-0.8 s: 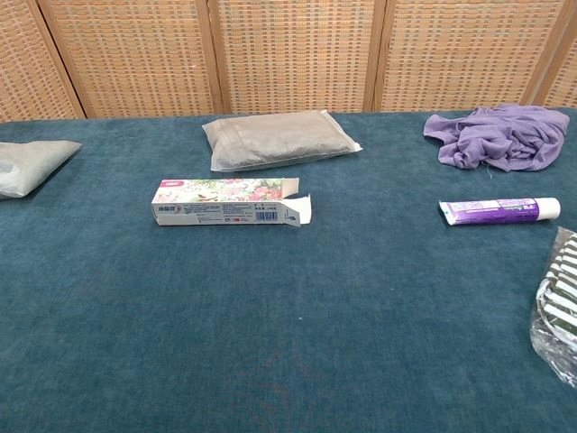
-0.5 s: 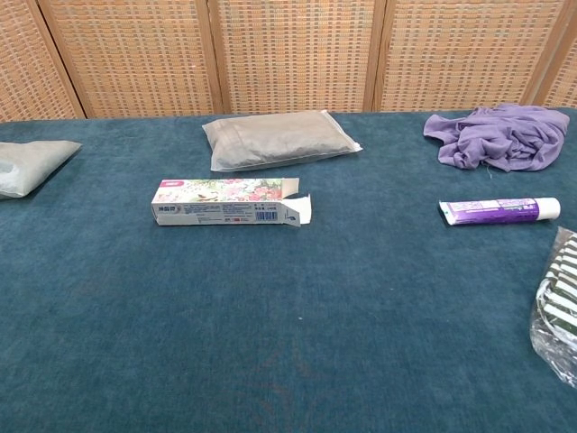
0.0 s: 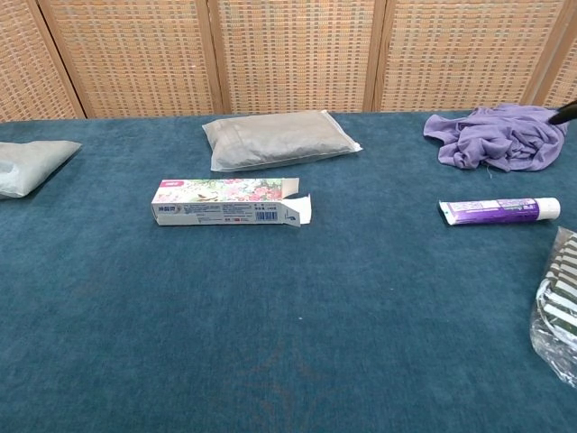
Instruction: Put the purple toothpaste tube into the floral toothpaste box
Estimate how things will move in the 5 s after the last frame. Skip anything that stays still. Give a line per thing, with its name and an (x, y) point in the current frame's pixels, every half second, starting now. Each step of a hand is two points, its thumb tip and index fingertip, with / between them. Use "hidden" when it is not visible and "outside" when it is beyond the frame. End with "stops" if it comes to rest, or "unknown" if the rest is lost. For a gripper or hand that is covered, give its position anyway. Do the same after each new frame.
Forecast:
purple toothpaste tube: (499, 211) (499, 211) (499, 211) (502, 212) (511, 196) (525, 181) (549, 182) (556, 177) (545, 125) (483, 38) hidden
floral toothpaste box: (229, 202) (229, 202) (229, 202) (229, 202) (229, 202) (229, 202) (229, 202) (230, 200) (241, 159) (258, 119) (246, 100)
left robot hand: outside outside outside outside outside (41, 191)/(92, 97) (177, 216)/(219, 147) (202, 221)/(228, 175) (214, 189)/(226, 139) (229, 165)/(236, 105) (219, 149)/(223, 85)
right robot hand: (575, 185)/(549, 122) (524, 218)/(510, 176) (514, 224)/(509, 195) (511, 222)/(516, 200) (525, 207)/(533, 183) (547, 191)/(555, 165) (575, 191)/(575, 163) outside outside outside outside

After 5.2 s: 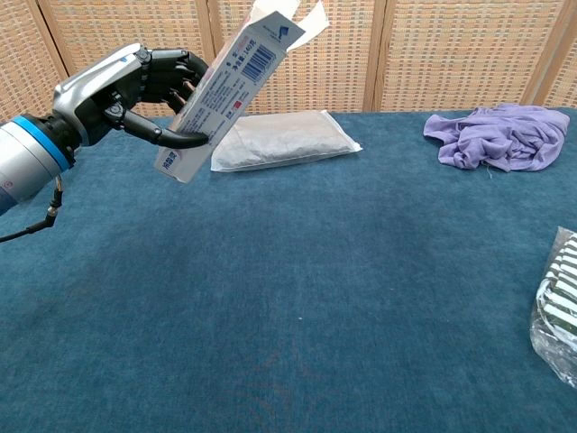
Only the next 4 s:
floral toothpaste box: (233, 90) (238, 77) (267, 80) (287, 85) (301, 89) (286, 101) (229, 150) (199, 206) (202, 227)
left robot hand: (207, 139)/(211, 73) (213, 124)/(218, 56) (238, 125)/(242, 58) (255, 130)/(260, 63) (270, 136)/(275, 69) (253, 149)/(262, 83) (197, 184)/(214, 126) (168, 210)/(192, 150) (165, 202)/(194, 127)

